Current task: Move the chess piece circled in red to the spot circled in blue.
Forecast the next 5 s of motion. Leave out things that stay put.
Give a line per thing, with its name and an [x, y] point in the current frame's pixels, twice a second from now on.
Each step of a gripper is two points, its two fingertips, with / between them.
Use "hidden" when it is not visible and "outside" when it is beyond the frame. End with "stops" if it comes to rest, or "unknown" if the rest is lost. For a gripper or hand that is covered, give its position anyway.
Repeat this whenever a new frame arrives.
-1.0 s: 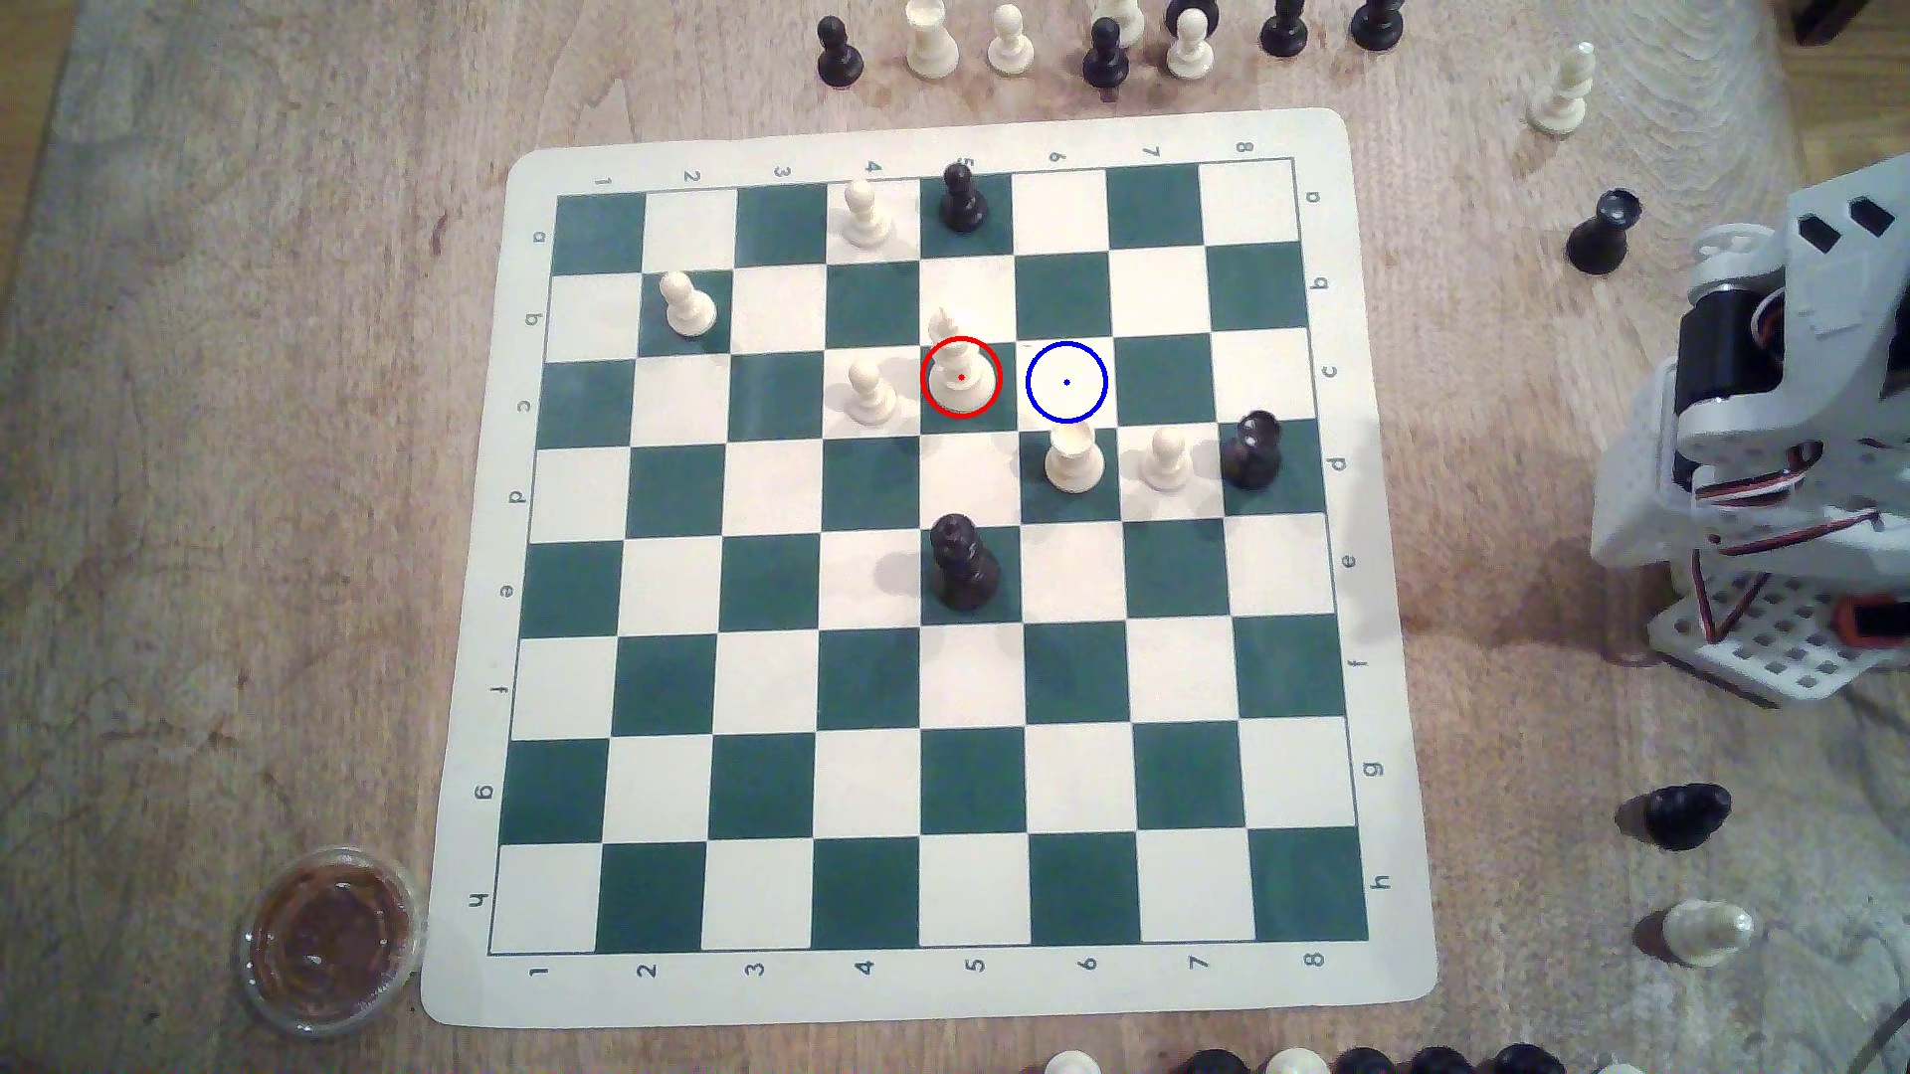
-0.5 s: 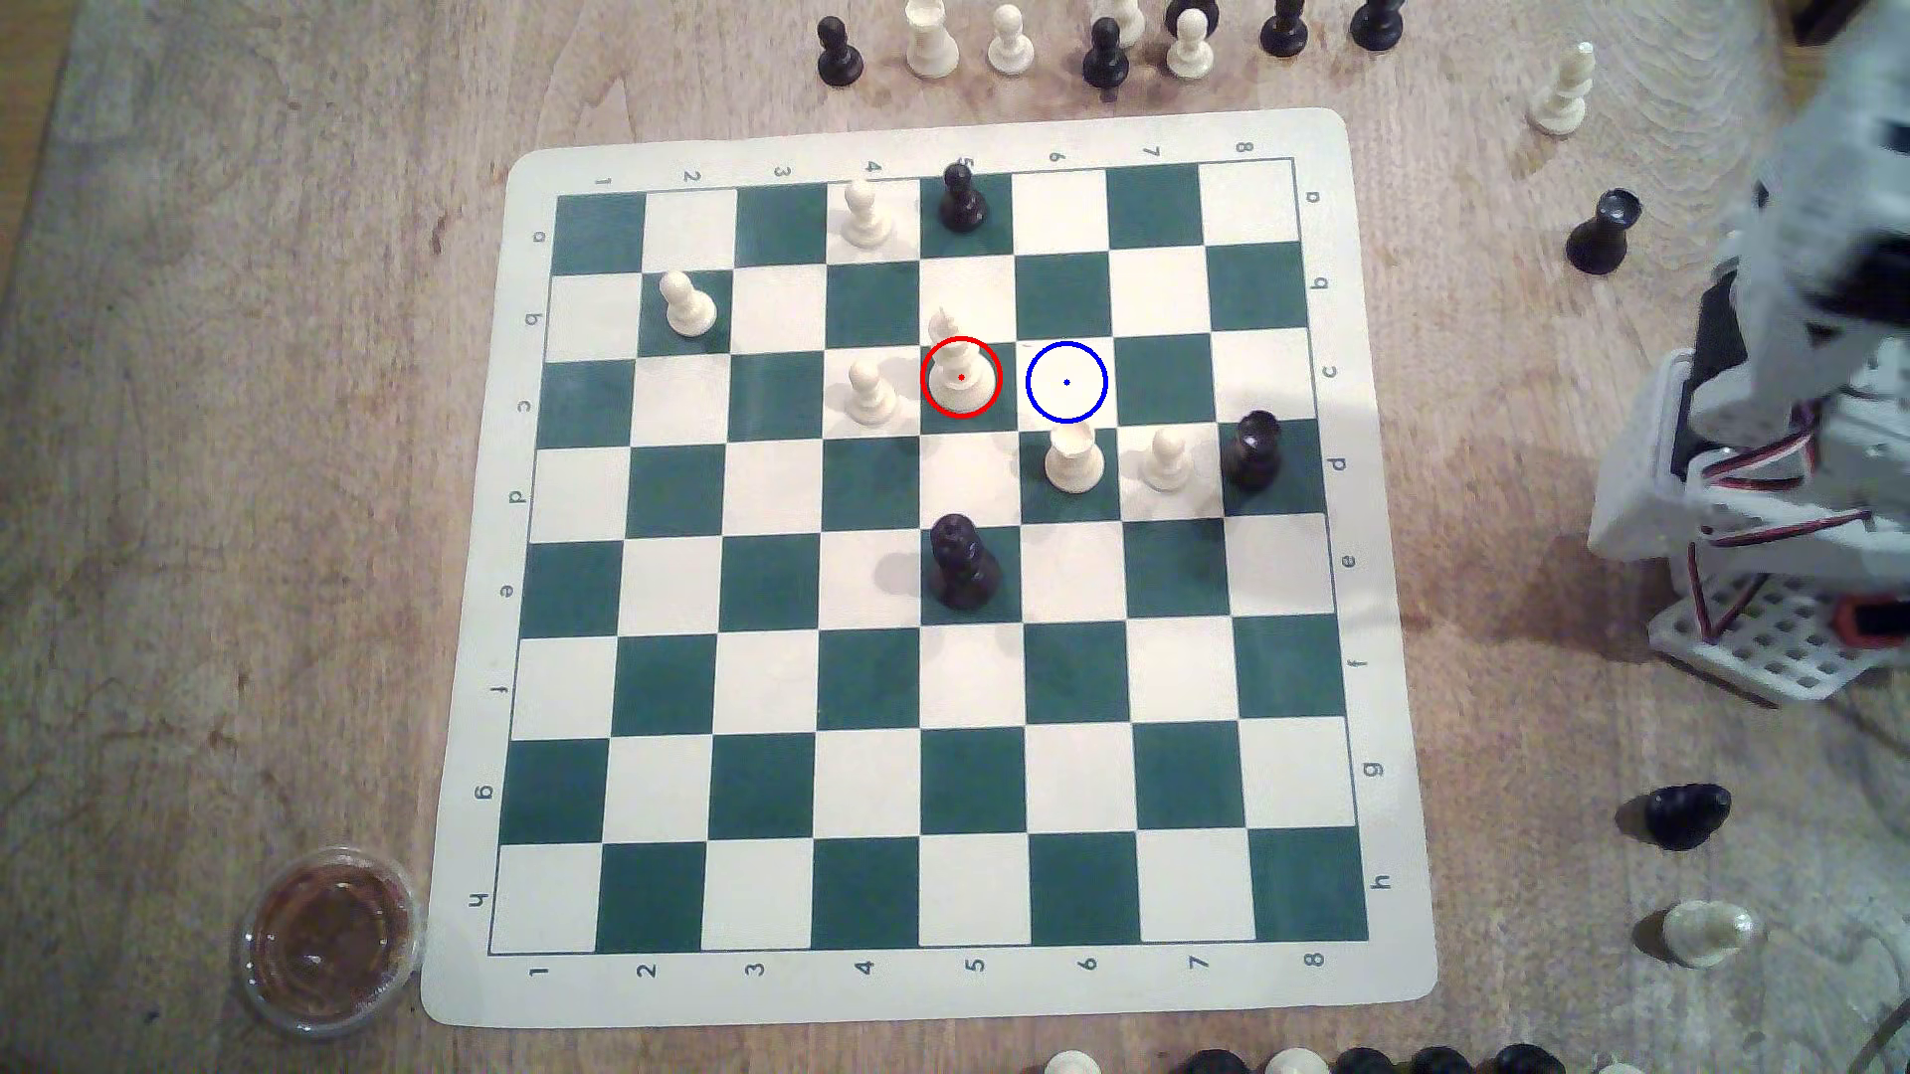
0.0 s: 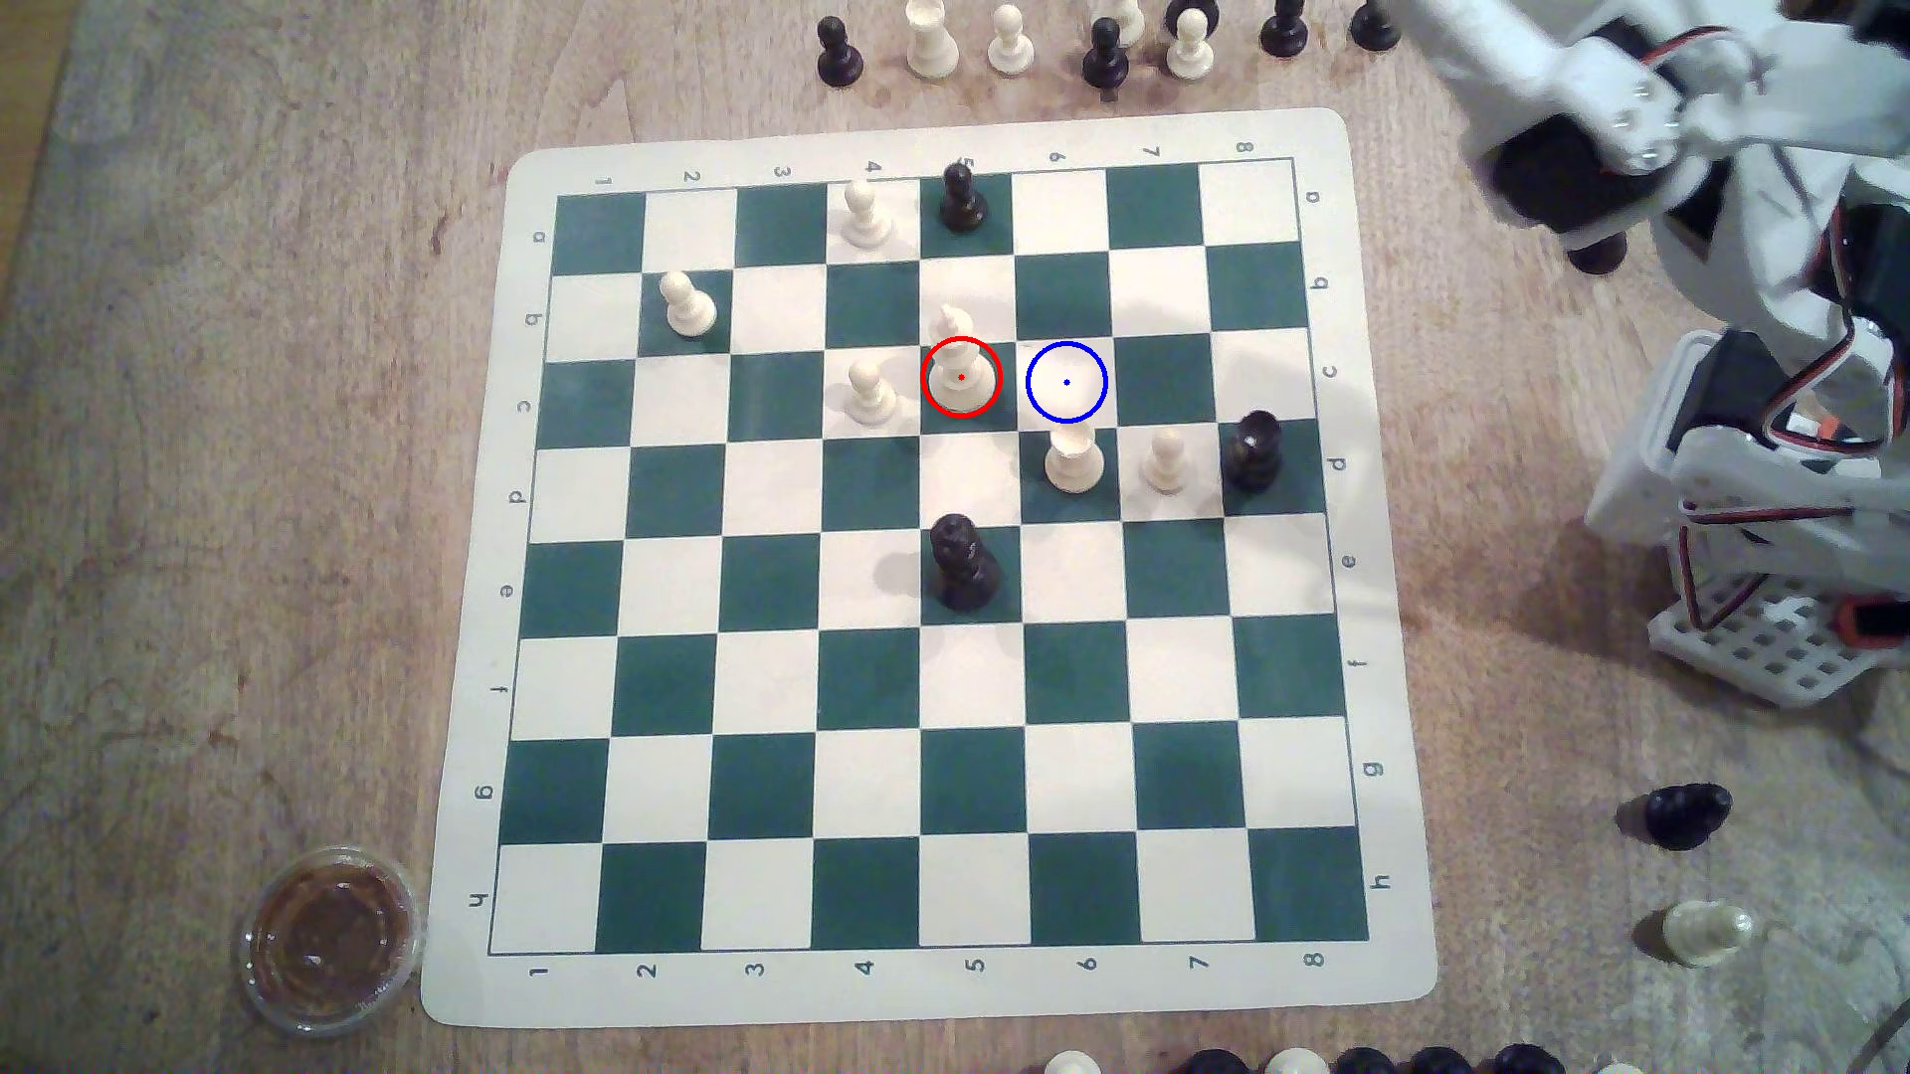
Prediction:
white chess king: [958, 361] [958, 361] [958, 361] [958, 361] [958, 361] [958, 361] [958, 361] [957, 358] [956, 354] [962, 342] [973, 324]
gripper: outside [1138, 149]/[1135, 163] [1052, 251]/[1034, 301] [1016, 314]/[997, 362] [1018, 351]/[1001, 402] [971, 334]/[954, 386] [952, 336]/[933, 391] [944, 317]/[925, 372] [936, 333]/[919, 389] [926, 327]/[914, 364] [941, 335]/[935, 358]

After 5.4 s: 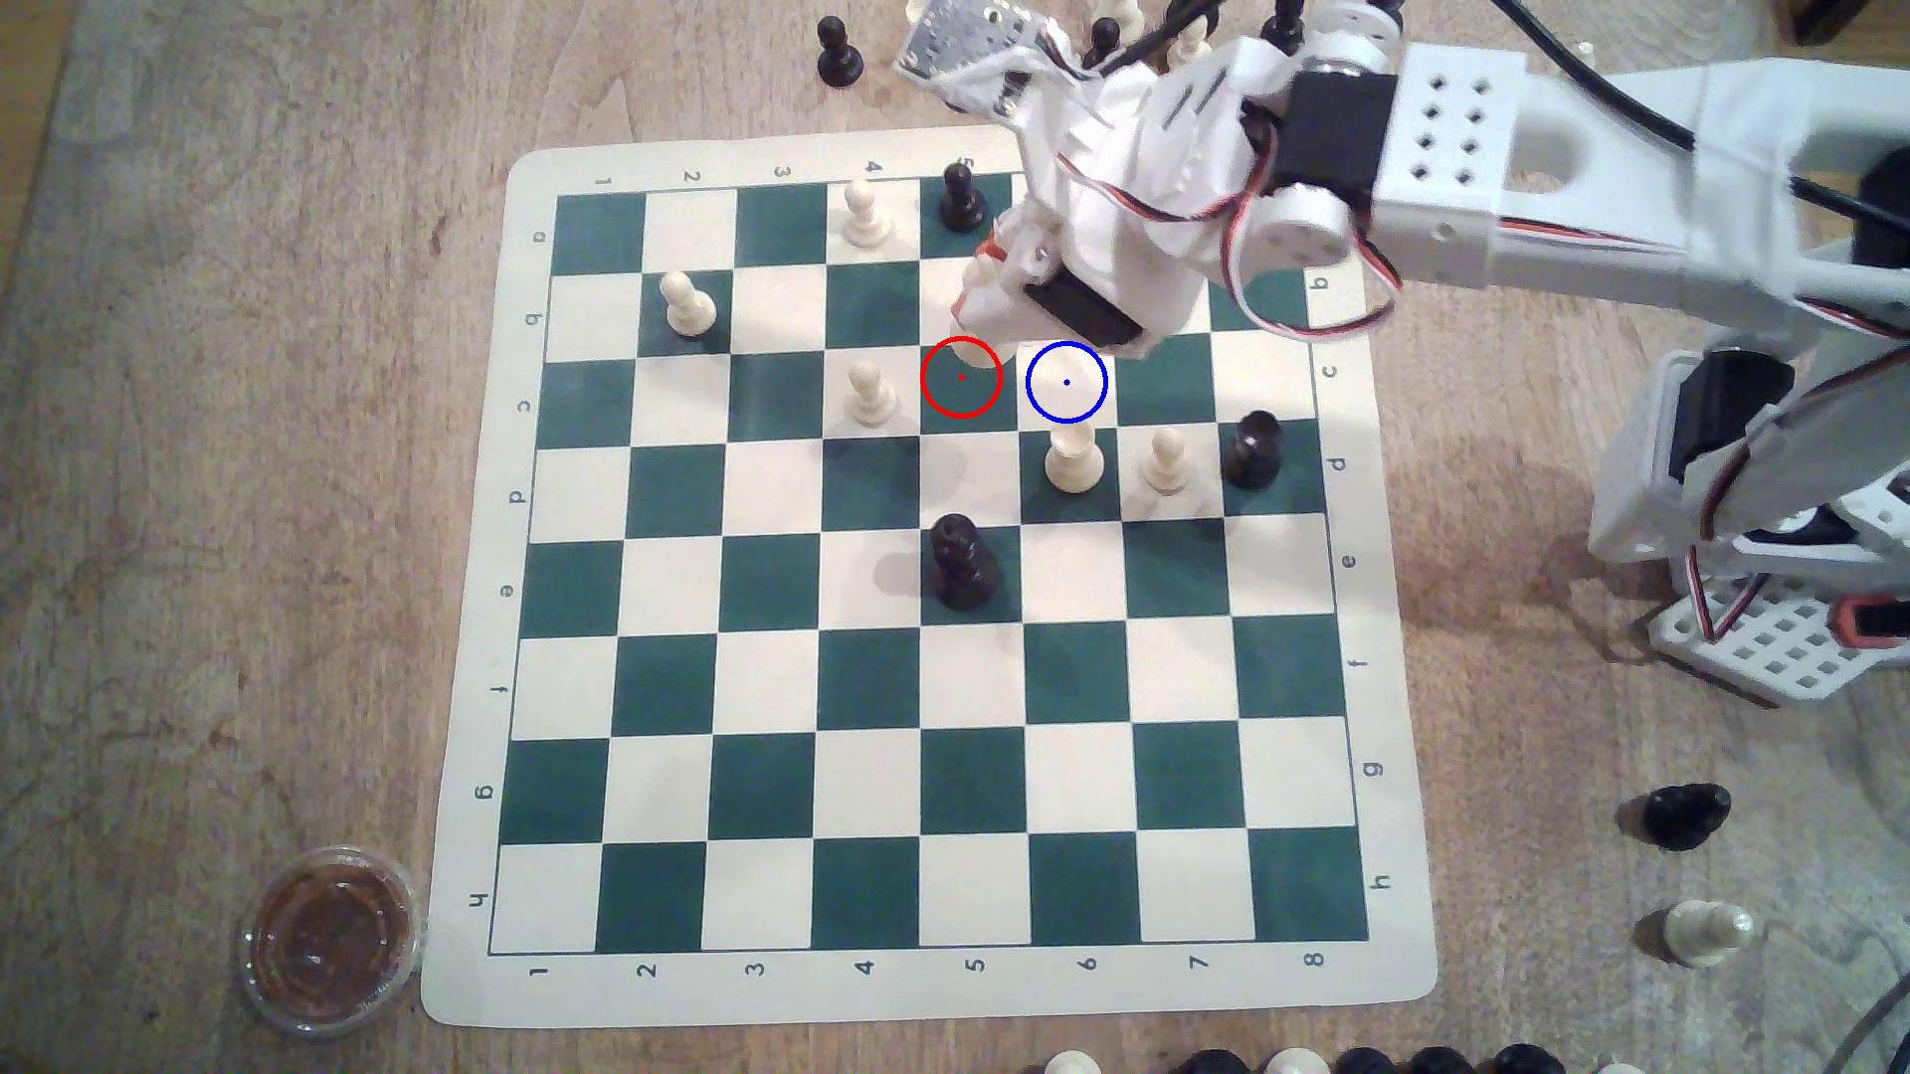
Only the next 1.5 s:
white chess king: [982, 310] [1071, 358] stops
gripper: [967, 276]/[960, 301] [1050, 316]/[1044, 340] stops

